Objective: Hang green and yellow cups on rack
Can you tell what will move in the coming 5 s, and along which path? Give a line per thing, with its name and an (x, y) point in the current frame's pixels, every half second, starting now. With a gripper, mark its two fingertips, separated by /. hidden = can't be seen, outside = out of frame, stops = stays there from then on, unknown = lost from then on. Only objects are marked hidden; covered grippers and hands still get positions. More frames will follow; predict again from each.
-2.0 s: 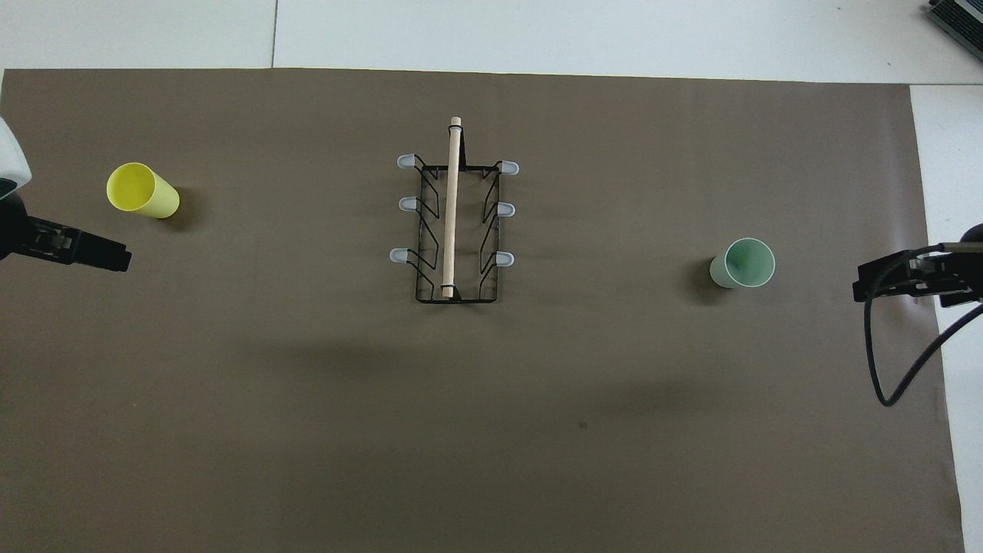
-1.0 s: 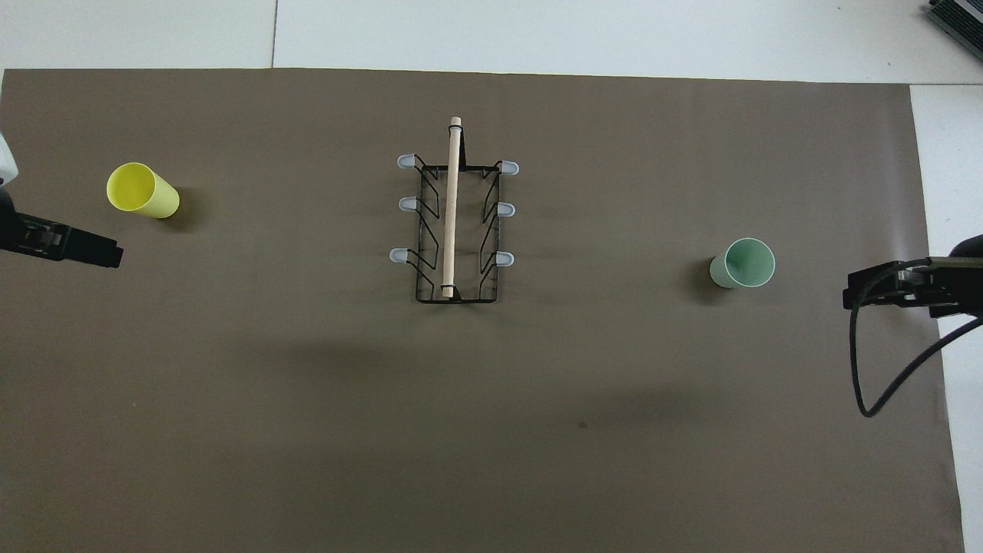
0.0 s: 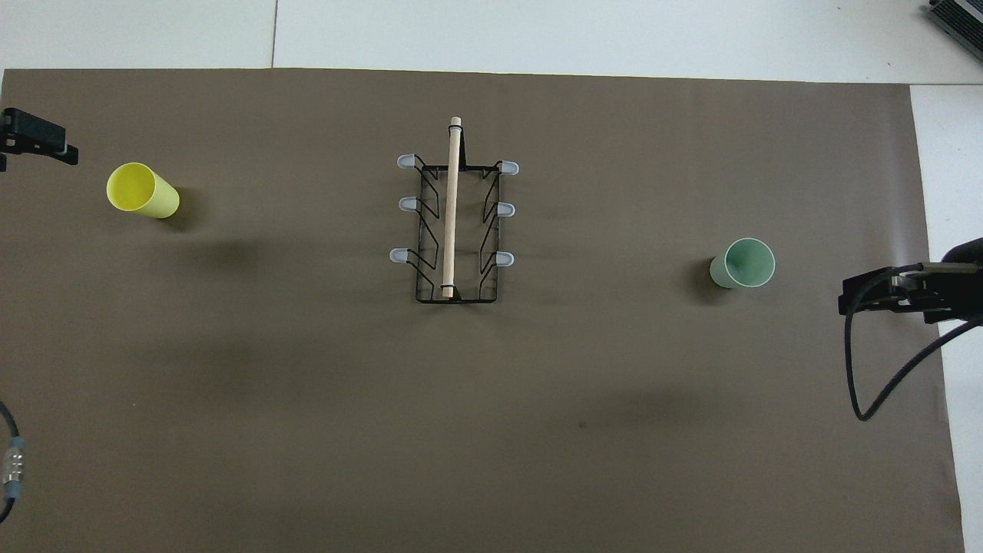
yellow cup: (143, 190) (143, 190) (143, 190) (143, 190) (143, 190) (143, 190) (143, 190) (143, 190) (143, 188) (161, 173) (147, 146)
robot's left gripper: (68, 156)/(1, 163) (84, 116)/(31, 146) (72, 136)/(28, 172) (89, 154)/(63, 202) (106, 183)/(103, 235) (102, 199)/(118, 248) (123, 194)/(150, 236) (135, 179)/(166, 220) (133, 172)/(165, 213) (156, 160)/(186, 197) (147, 126)/(170, 165)
robot's right gripper: (925, 314)/(845, 306) (918, 312)/(838, 305) (918, 312)/(839, 305) (921, 312)/(841, 304) (930, 315)/(847, 310) (874, 232)/(801, 232) (808, 202)/(746, 225) (731, 215)/(700, 263) (720, 233)/(716, 286) (715, 244)/(721, 297) (714, 243)/(724, 295)

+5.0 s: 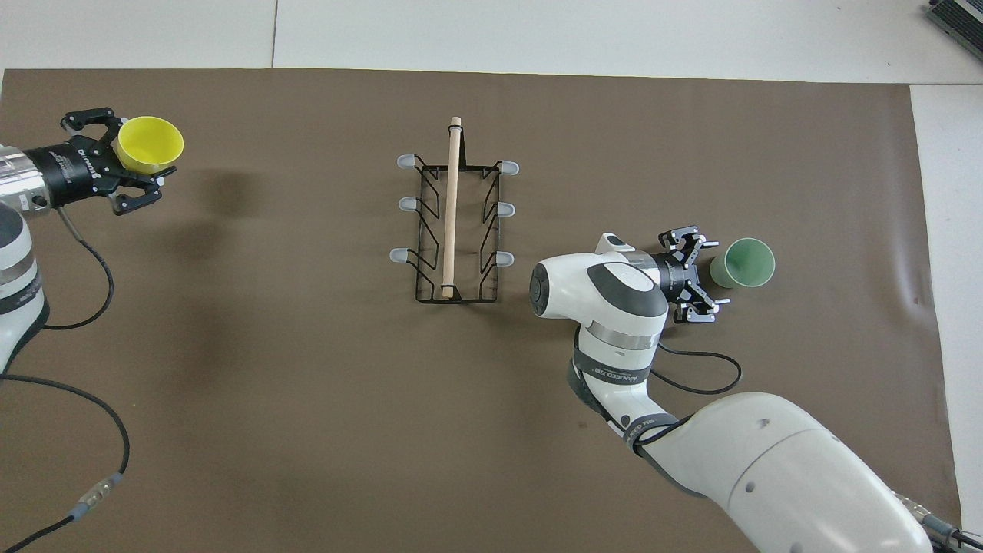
yellow cup: (147, 146) (143, 143) (175, 162) (266, 171) (334, 196) (360, 217) (378, 236) (395, 250) hidden (412, 263) (412, 263)
green cup: (743, 264) (743, 264) (743, 264) (745, 255) (755, 253) hidden hidden hidden (728, 225) (665, 192) (583, 205)
robot's left gripper: (149, 127)/(172, 166) (140, 118)/(146, 164) (183, 133)/(174, 180) (277, 145)/(245, 177) (353, 179)/(313, 200) (390, 196)/(350, 216) (399, 214)/(360, 234) (410, 225)/(360, 251) (412, 214)/(351, 240) (360, 199)/(292, 214) (282, 197)/(210, 196)
robot's right gripper: (714, 243)/(724, 295) (720, 237)/(733, 288) (732, 238)/(744, 287) (737, 237)/(747, 274) (745, 226)/(747, 266) (810, 228)/(798, 272) (809, 239)/(784, 279) (760, 239)/(729, 272) (746, 213)/(720, 233) (663, 177)/(645, 191) (581, 183)/(554, 210)

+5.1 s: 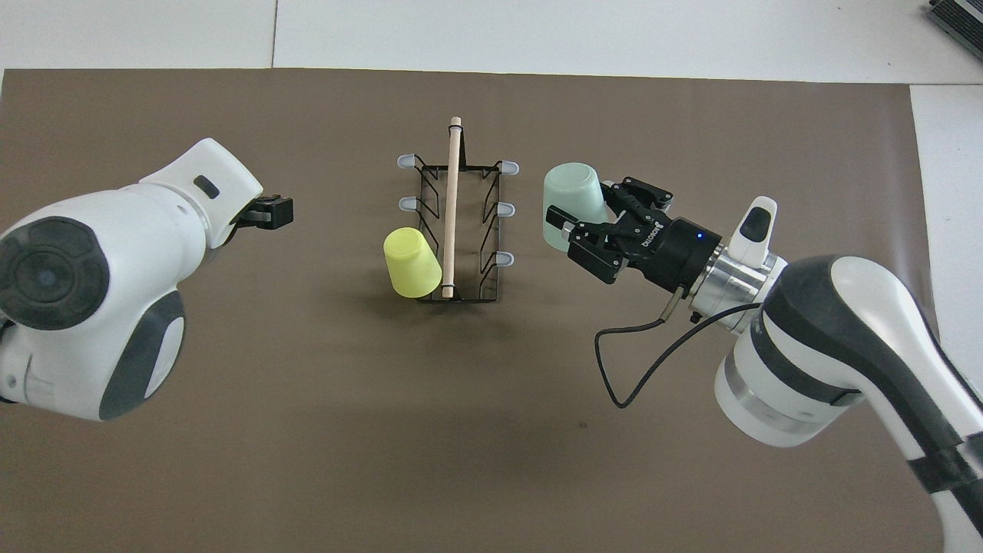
green cup: (574, 206) (563, 208) (543, 215) (512, 230) (502, 242) (502, 253) (504, 264) stops
robot's left gripper: (274, 200)/(201, 198) (162, 236)/(89, 220) (98, 262)/(20, 243) (88, 269)/(7, 250) (104, 271)/(23, 255) (108, 277)/(27, 260) (112, 281)/(31, 265) stops
robot's right gripper: (577, 184)/(550, 212) (564, 185)/(535, 219) (546, 190)/(516, 226) (513, 208)/(483, 243) (504, 217)/(474, 253) (506, 228)/(477, 263) (504, 240)/(476, 275) (518, 242)/(479, 289) (553, 236)/(507, 283) (604, 212)/(559, 263) (676, 168)/(641, 227)

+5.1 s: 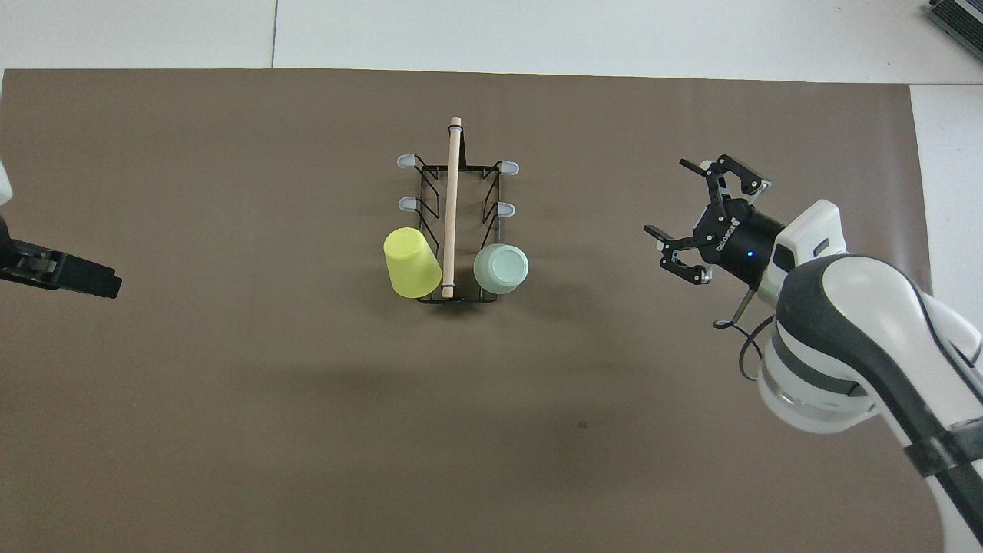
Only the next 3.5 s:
robot's right gripper: (681, 165)/(649, 225) (745, 164)/(726, 229) (783, 194)/(752, 254) (813, 238)/(747, 271) (872, 266)/(791, 266) (936, 281)/(852, 273) stops

